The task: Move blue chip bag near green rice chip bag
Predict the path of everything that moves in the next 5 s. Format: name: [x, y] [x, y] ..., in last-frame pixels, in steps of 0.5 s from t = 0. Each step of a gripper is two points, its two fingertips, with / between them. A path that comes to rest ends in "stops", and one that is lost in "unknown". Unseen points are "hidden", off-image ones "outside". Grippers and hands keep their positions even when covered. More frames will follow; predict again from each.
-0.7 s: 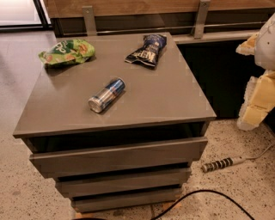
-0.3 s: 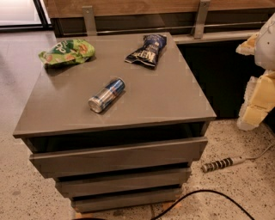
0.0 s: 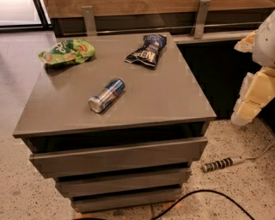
robot gripper: [237, 122]/[236, 47] [225, 104]/[238, 40] [213, 88]/[237, 36] [203, 77]/[234, 33] [198, 74]/[231, 33] [191, 70]/[226, 32] [180, 65]/[217, 33] [169, 61]/[207, 36] [159, 61]/[194, 39] [149, 62]/[181, 41] [142, 60]/[172, 41]

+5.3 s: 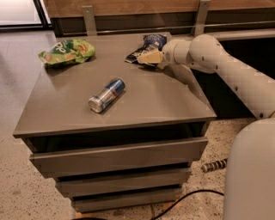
blue chip bag: [148, 51] [150, 48] [151, 45] [150, 43] [145, 42] [132, 44] [123, 45] [116, 45] [109, 46] [107, 47] [107, 49]
robot gripper: [139, 59]/[167, 41] [142, 57]/[162, 43] [145, 55]/[156, 46] [146, 51]/[153, 46] [142, 49]/[147, 45] [131, 49]/[136, 45] [123, 50]/[128, 45] [115, 50]/[120, 46] [107, 51]/[113, 46] [105, 54]/[115, 44] [102, 62]/[121, 40]

